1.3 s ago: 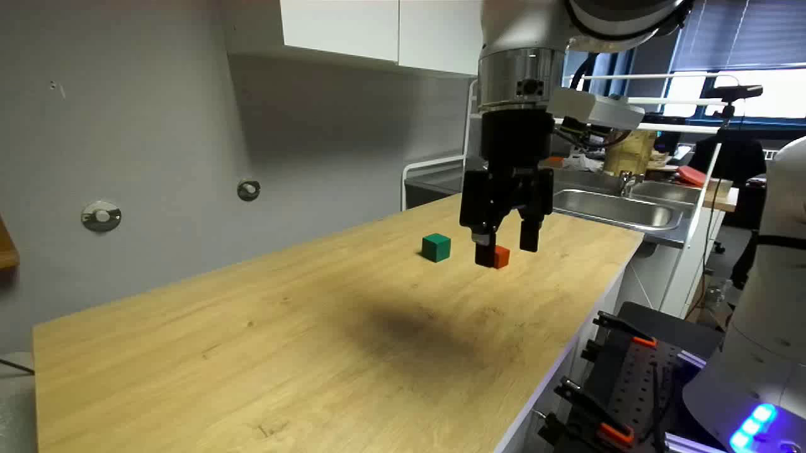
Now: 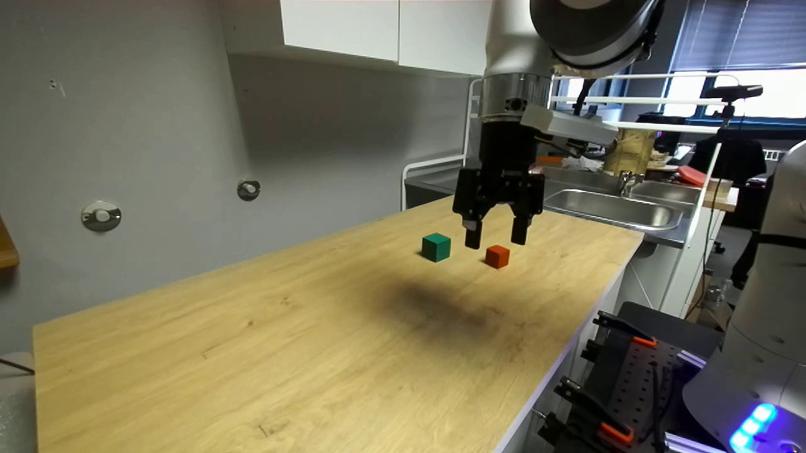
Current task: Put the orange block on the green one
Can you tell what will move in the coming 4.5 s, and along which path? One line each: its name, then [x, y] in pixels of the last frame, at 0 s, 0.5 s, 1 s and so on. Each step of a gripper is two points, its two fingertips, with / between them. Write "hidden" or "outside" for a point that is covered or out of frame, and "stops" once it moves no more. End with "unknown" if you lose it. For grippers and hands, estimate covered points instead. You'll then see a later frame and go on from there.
orange block: [497, 257] [497, 257] [497, 257] [497, 257] [497, 257] [492, 257] [480, 257] [475, 245] [460, 220] [447, 213]
gripper: [515, 241]/[474, 245] [527, 231]/[488, 224] [537, 232]/[499, 222] [534, 243]/[496, 234] [521, 243]/[485, 236] [501, 261]/[467, 255] [489, 266]/[470, 263] [483, 255]/[466, 252] [467, 226]/[450, 224] [453, 217]/[436, 216]

